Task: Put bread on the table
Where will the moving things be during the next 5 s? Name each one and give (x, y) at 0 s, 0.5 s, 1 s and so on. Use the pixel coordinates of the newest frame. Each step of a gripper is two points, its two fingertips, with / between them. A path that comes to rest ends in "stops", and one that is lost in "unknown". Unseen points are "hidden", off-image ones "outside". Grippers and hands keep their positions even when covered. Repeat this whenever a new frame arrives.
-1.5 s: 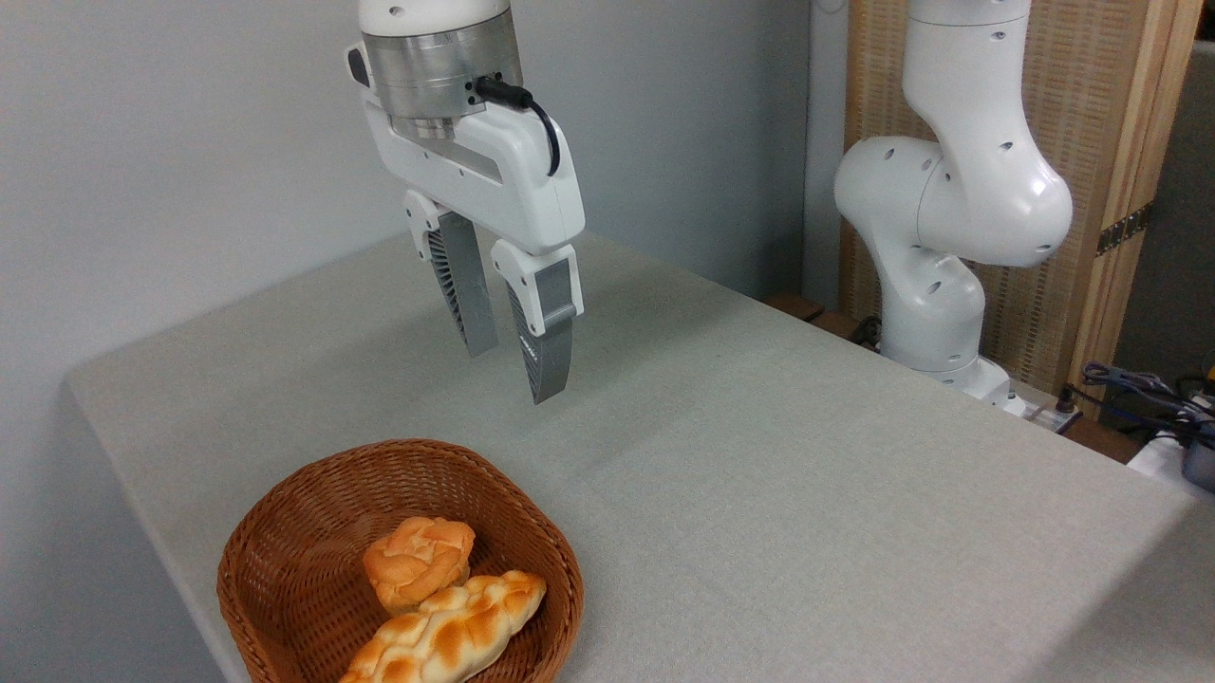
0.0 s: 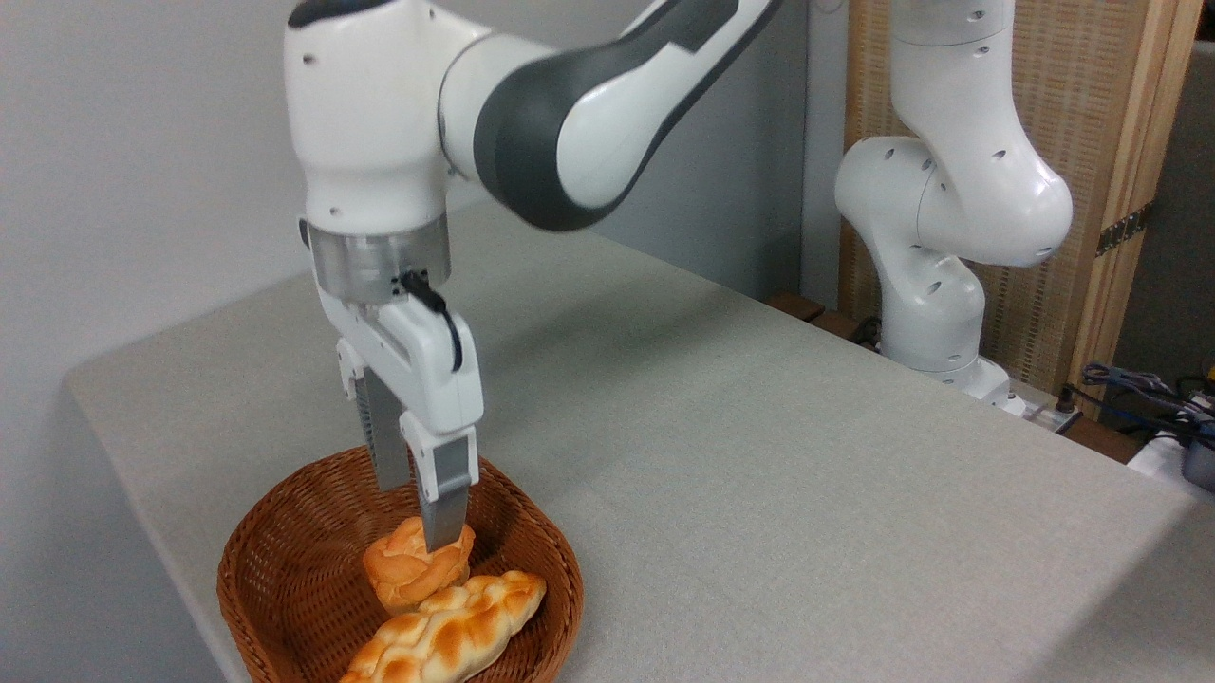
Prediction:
small round orange bread roll: (420, 563) (420, 563) (412, 563) (412, 565) (467, 509) (521, 453) (554, 424) (553, 436) (575, 459) stops
robot gripper: (395, 486)/(444, 544) (412, 526)/(454, 582) (402, 543)/(442, 594) (406, 550)/(440, 590) (460, 493)/(492, 528) (514, 436)/(544, 466) (546, 407)/(575, 435) (543, 419)/(575, 450) (527, 391)/(566, 442) (500, 351)/(553, 400) (486, 324)/(556, 372)

